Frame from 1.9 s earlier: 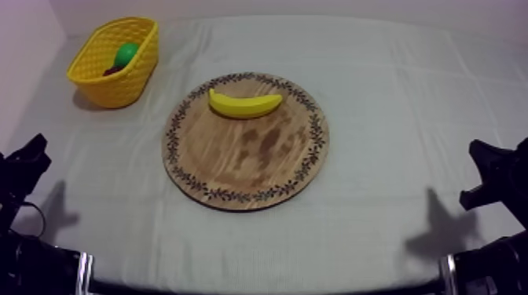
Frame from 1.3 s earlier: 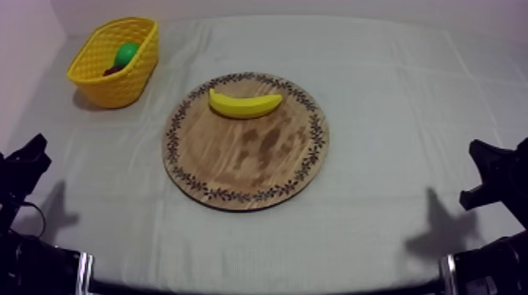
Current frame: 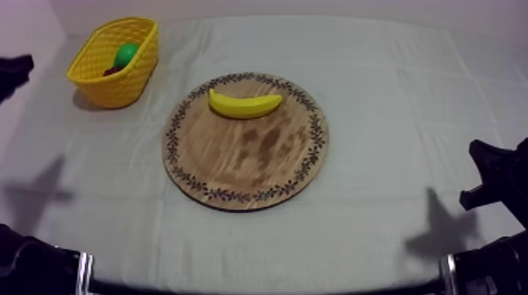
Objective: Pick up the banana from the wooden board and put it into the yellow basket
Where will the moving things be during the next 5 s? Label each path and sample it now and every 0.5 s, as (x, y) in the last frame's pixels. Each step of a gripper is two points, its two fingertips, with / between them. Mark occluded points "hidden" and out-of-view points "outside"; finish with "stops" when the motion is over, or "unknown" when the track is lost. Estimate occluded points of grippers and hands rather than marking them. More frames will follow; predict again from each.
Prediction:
robot's left gripper: (28, 67)/(28, 67) outside outside outside (198, 3)/(198, 3) outside/(206, 26) (184, 9)/(203, 50) (196, 51)/(207, 92) (211, 82)/(218, 121) (220, 91)/(227, 127) (226, 95)/(232, 128)

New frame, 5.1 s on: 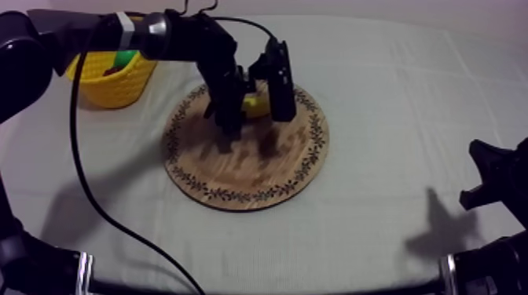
yellow banana: (245, 105) (244, 101) (234, 86) (194, 54) (106, 30) (73, 2) (88, 16) (94, 40) (99, 48) (112, 63) (112, 63)
robot's left gripper: (227, 95)/(233, 128) (235, 97)/(240, 120) (228, 87)/(232, 104) (185, 55)/(193, 72) (102, 23)/(118, 31) outside (79, 10)/(95, 9) (87, 40)/(103, 41) (87, 42)/(109, 42) (86, 34)/(108, 34) (65, 23)/(70, 22)

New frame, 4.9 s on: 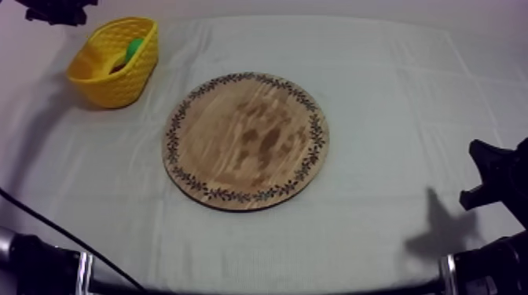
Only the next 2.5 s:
robot's left gripper: (71, 24)/(77, 24) (39, 29)/(40, 29) (15, 68)/(15, 68) (22, 127)/(22, 127) (37, 155)/(37, 155) (33, 154)/(33, 154)

